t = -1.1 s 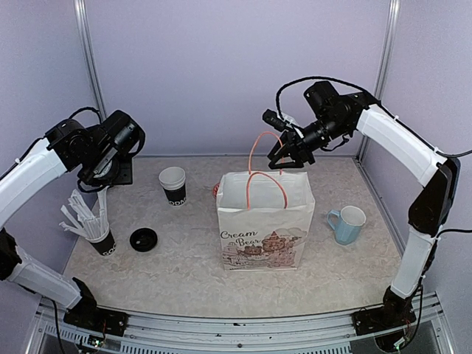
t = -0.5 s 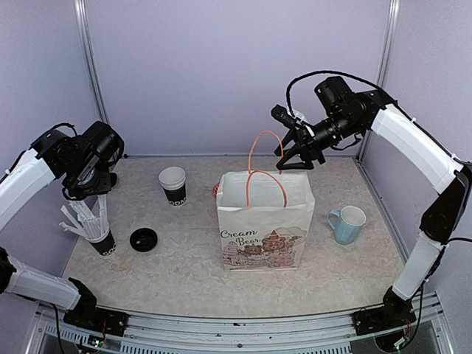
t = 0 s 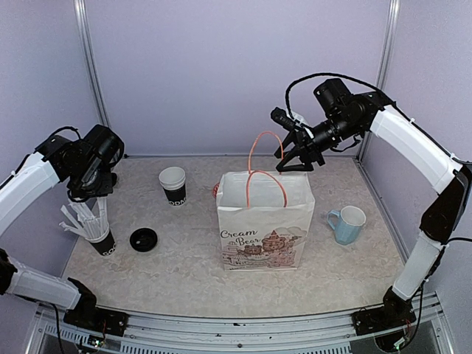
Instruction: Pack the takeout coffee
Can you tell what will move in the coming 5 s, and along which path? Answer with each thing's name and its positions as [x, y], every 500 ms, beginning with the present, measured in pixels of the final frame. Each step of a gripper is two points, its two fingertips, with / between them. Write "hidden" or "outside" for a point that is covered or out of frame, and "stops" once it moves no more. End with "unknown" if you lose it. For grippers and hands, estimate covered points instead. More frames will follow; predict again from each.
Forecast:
white paper-wrapped straw: [98, 219] [98, 219] [99, 212] [89, 155] [166, 108] [254, 159] [294, 188] hidden hidden hidden hidden
robot's left gripper: [91, 189]/[100, 188] [96, 186]/[101, 185] [94, 175]/[94, 175] [73, 109]/[73, 109] [131, 59]/[131, 59] [239, 107]/[239, 107] [288, 143]/[288, 143] [235, 138]/[255, 144] [108, 148]/[125, 148] [84, 174]/[100, 172] [94, 179]/[102, 178]
robot's right gripper: [278, 169]/[277, 156] [278, 169]/[277, 156] [279, 169]/[278, 156] [283, 162]/[281, 145] [312, 142]/[322, 124] [324, 171]/[338, 155] [322, 170]/[335, 153] [323, 170]/[334, 153] [322, 180]/[333, 161] [322, 187]/[332, 167] [322, 189]/[331, 169]

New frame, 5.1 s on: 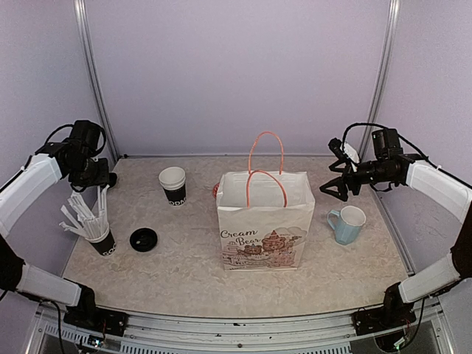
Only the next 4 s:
white paper-wrapped straw: [102, 214] [96, 200] [120, 159] [173, 122] [252, 137] [285, 180] [288, 200] [285, 209] hidden
robot's left gripper: [95, 179]/[101, 178] [94, 172]/[94, 172] [89, 111]/[89, 111] [164, 75]/[164, 75] [231, 92]/[231, 91] [279, 143]/[279, 143] [293, 171]/[296, 171] [282, 163]/[299, 166] [193, 102]/[226, 106]
robot's right gripper: [321, 189]/[331, 169] [321, 190]/[330, 170] [319, 192]/[328, 172] [319, 194]/[328, 174] [319, 196]/[328, 176] [319, 196]/[328, 176] [319, 198]/[328, 178] [319, 197]/[328, 177] [333, 146]/[350, 129]

